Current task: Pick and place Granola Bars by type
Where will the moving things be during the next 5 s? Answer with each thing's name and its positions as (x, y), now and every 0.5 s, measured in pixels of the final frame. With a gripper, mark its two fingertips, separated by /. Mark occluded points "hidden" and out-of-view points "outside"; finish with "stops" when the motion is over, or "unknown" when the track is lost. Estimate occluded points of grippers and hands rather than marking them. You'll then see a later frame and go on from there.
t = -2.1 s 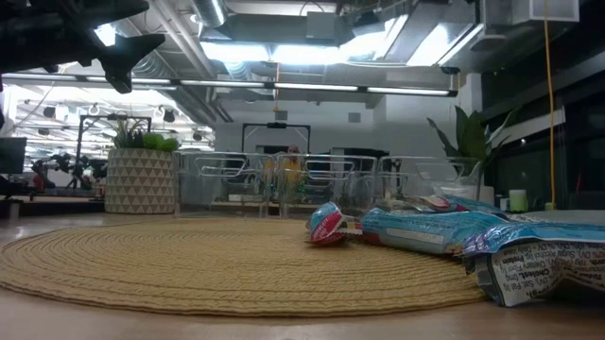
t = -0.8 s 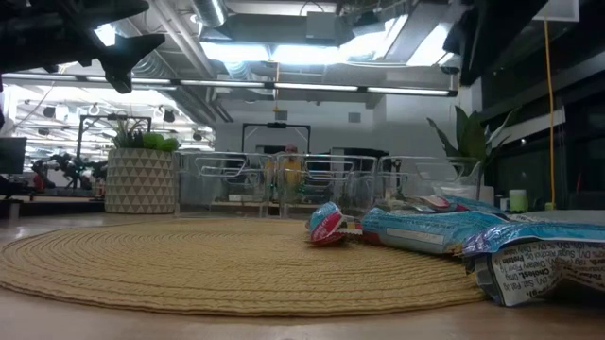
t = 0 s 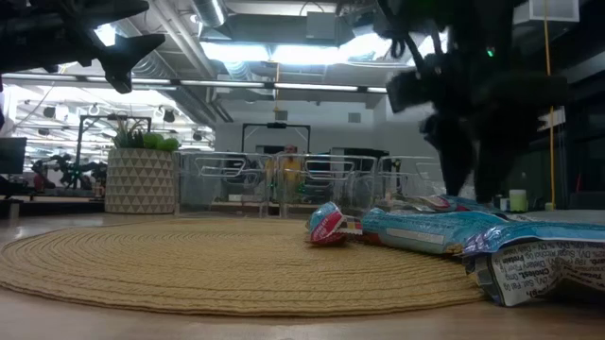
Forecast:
red and blue wrapped granola bar: (471, 210) (471, 210) (477, 209) (468, 159) (427, 66) (405, 32) (374, 13) (350, 24) (329, 84) (317, 162) (325, 189)
robot's right gripper: (481, 201)/(452, 195) (488, 221)/(465, 212) (479, 216)/(475, 214) (455, 155)/(452, 155) (419, 72)/(419, 74) (395, 35)/(396, 38) (359, 0)/(360, 3) (342, 22)/(343, 24) (318, 85)/(318, 86) (311, 153)/(313, 154) (318, 181)/(320, 181)

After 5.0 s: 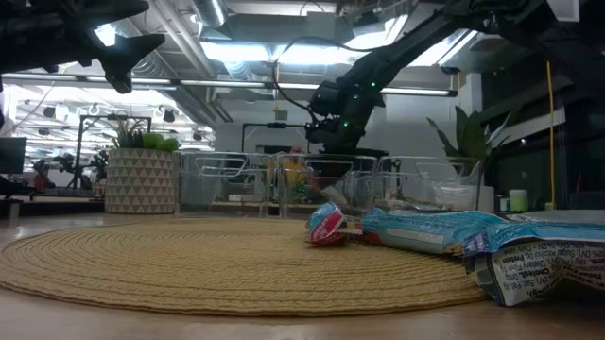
red and blue wrapped granola bar: (325, 189) (320, 209) stops
red and blue wrapped granola bar: (417, 208) (417, 208) (417, 208) (417, 208) (417, 208) (417, 208) (417, 208) (418, 209) (420, 210) (426, 211) (435, 199)
red and blue wrapped granola bar: (331, 225) (331, 225) (331, 225) (331, 225) (331, 225) (331, 225) (331, 225) (330, 225) (327, 225) (318, 226) (318, 226)
round woven placemat: (251, 264) (251, 264) (251, 264) (251, 264) (251, 264) (251, 264) (251, 264) (250, 265) (249, 265) (242, 268) (241, 271)
robot's right gripper: (318, 181)/(320, 181) (316, 180)/(320, 182) (306, 143)/(309, 145) (330, 104)/(332, 108) (363, 94)/(369, 98) (384, 97)/(392, 100) (397, 169)/(417, 170) (405, 207)/(434, 207) (414, 226)/(437, 225) (420, 224)/(427, 224) (418, 202)/(422, 202)

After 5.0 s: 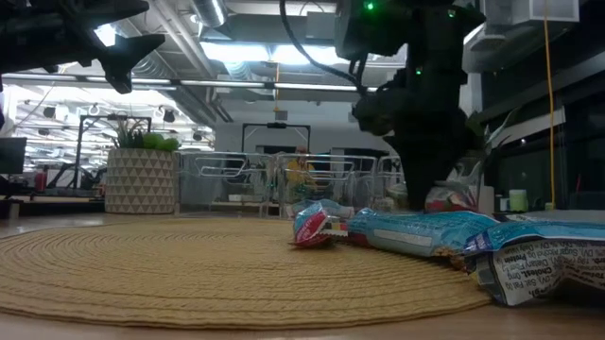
red and blue wrapped granola bar: (435, 199) (440, 181) (414, 104) (405, 51) (390, 21) (374, 26) (358, 60) (340, 102) (327, 145) (323, 177) (322, 194)
robot's right gripper: (418, 202)/(422, 202) (421, 180)/(425, 180) (402, 102)/(405, 104) (390, 53)/(391, 57) (366, 6)/(367, 10) (365, 27)/(366, 30) (345, 52)/(346, 54) (324, 98)/(326, 99) (312, 140)/(313, 141) (309, 171)/(310, 172) (309, 184)/(311, 184)

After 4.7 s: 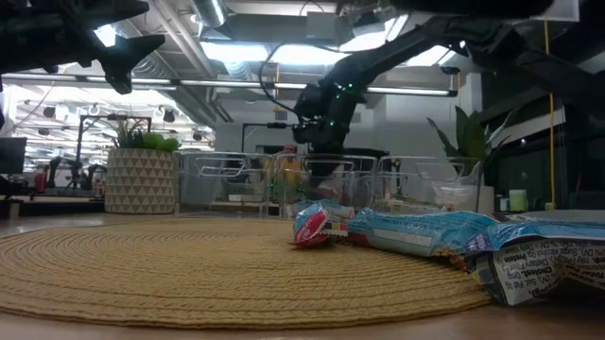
red and blue wrapped granola bar: (322, 188) (321, 197) (320, 205) stops
robot's right gripper: (309, 179)/(311, 180) (312, 186)/(313, 186) (311, 186)/(312, 186) (308, 182)/(311, 183) (303, 155)/(307, 156) (313, 148)/(316, 150) (311, 146)/(314, 146) (306, 138)/(309, 136) (280, 129)/(283, 128) (272, 125)/(275, 125) (268, 122)/(270, 124)

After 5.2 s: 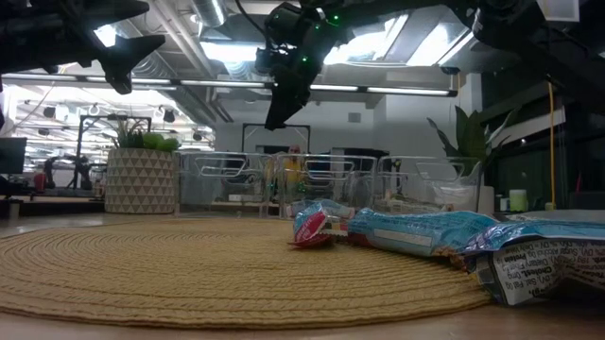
robot's right gripper: (268, 122)/(270, 123) (269, 123)/(271, 125) (270, 122)/(271, 125) (263, 118)/(263, 120) (276, 126)/(275, 131) (280, 128)/(279, 133) (279, 108)/(285, 115) (296, 100)/(310, 108) (267, 110)/(306, 124) (295, 171)/(337, 169) (303, 242)/(348, 234)

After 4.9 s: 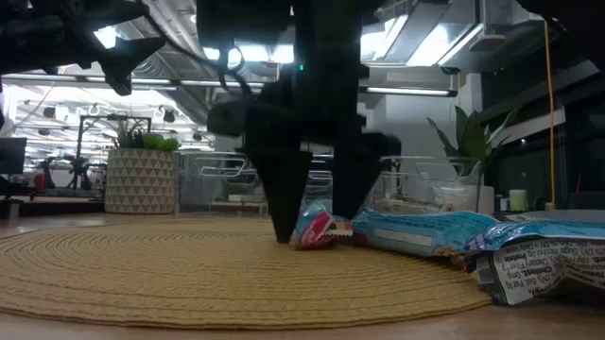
red and blue wrapped granola bar: (319, 228) (323, 225) (326, 195) (358, 104) (362, 70) (365, 37) (358, 39) (347, 67) (328, 108) (318, 154) (324, 187)
robot's right gripper: (307, 238)/(351, 229) (307, 239)/(340, 234) (319, 204)/(334, 204) (350, 115)/(355, 117) (352, 35)/(356, 39) (355, 24)/(357, 28) (346, 50)/(347, 53) (331, 55)/(331, 58) (314, 104)/(313, 106) (310, 154)/(311, 156) (317, 183)/(318, 184)

